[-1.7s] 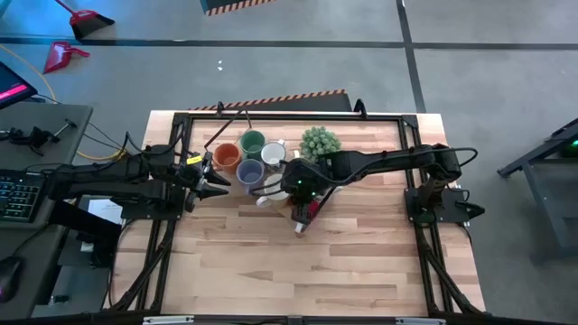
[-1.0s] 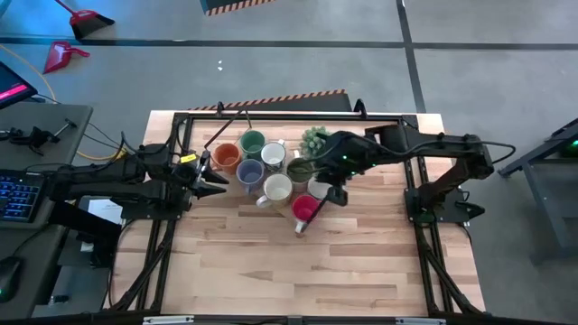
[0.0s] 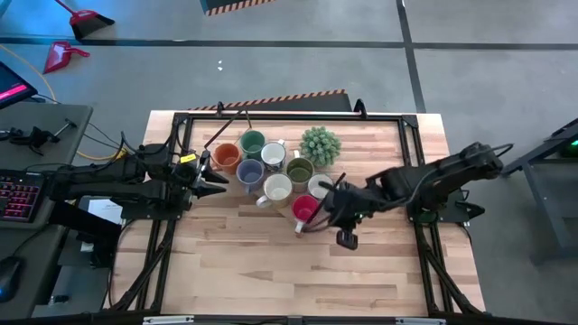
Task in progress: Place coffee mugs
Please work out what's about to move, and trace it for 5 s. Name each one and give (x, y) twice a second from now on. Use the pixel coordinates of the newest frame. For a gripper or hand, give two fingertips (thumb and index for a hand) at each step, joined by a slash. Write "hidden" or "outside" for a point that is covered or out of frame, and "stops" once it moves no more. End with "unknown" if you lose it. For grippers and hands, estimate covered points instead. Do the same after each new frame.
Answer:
robot's right gripper: (328, 223)/(328, 222) (322, 235)/(322, 234) (323, 223)/(324, 222) (320, 219)/(321, 218) (316, 220)/(317, 219) (314, 220)/(314, 220) (313, 219)/(314, 218) (331, 209)/(331, 208) (328, 199)/(329, 198) (325, 196)/(326, 195) (331, 210)/(332, 209)

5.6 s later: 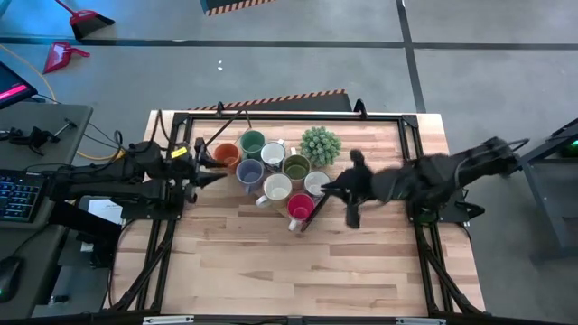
human hand: outside outside outside outside outside outside (0, 303)/(2, 283) (0, 286)/(3, 265) stops
robot's left gripper: (230, 170)/(228, 178) (227, 154)/(228, 162) (226, 153)/(227, 161) (228, 171)/(226, 179) stops
robot's right gripper: (321, 190)/(321, 189) (325, 167)/(325, 166) (340, 187)/(340, 186) (337, 192)/(337, 191) stops

